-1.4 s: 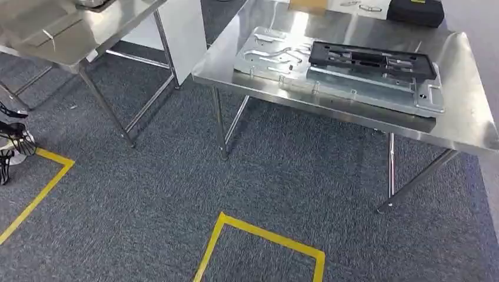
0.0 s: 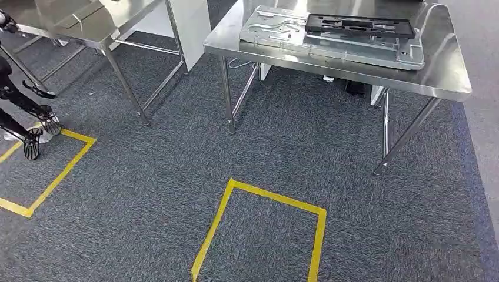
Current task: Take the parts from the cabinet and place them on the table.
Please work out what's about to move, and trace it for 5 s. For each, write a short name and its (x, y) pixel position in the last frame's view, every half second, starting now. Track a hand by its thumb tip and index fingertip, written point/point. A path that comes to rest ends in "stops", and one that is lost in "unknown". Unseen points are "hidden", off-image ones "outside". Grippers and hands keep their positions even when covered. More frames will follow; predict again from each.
left hand: outside outside outside outside outside outside (474, 41)/(471, 36) (414, 24)/(411, 19) (378, 14)/(375, 9) outside outside
right hand: outside outside outside outside outside outside outside outside (447, 39)/(455, 45) (392, 13)/(399, 17) outside

